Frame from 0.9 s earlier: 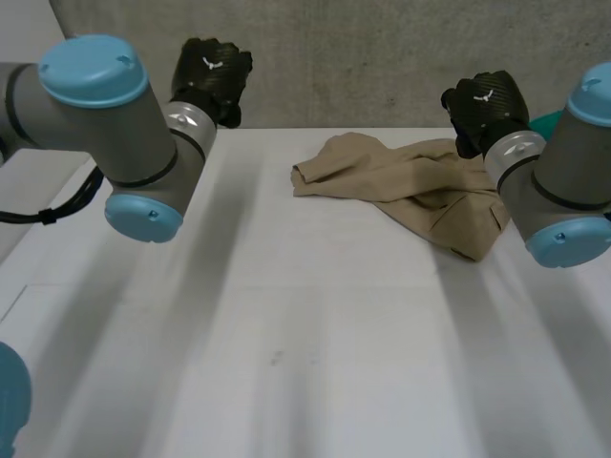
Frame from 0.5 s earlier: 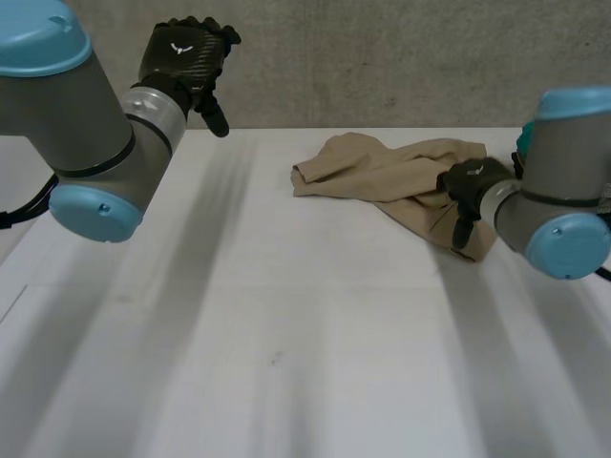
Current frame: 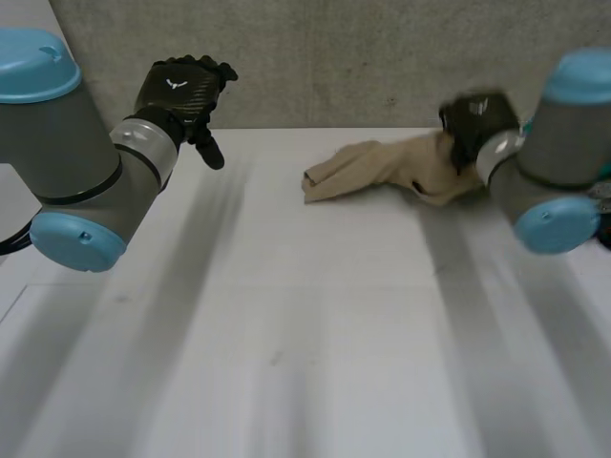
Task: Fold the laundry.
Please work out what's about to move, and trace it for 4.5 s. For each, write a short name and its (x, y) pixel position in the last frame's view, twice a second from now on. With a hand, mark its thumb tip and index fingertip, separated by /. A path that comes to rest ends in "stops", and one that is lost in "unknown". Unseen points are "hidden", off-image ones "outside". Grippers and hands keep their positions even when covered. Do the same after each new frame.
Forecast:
khaki shorts: (412, 166) (368, 229) (316, 269) (296, 284) (300, 272) (287, 192) (285, 180) (301, 235) (323, 260) (323, 260)
left black robot hand: (217, 164)/(234, 77) (262, 242)/(275, 190) (240, 254)/(254, 193) (185, 284)/(211, 222) (181, 247)/(203, 204) outside outside (172, 98)/(174, 53) (173, 172)/(180, 85) (206, 385)/(234, 334)
right black robot hand: (458, 169)/(448, 134) (403, 84)/(372, 42) (406, 222)/(381, 164) (430, 297)/(392, 233) (398, 249)/(373, 208) (431, 133)/(419, 103) (442, 100)/(432, 68) (415, 149)/(401, 107) (438, 233)/(410, 164) (453, 351)/(406, 301)

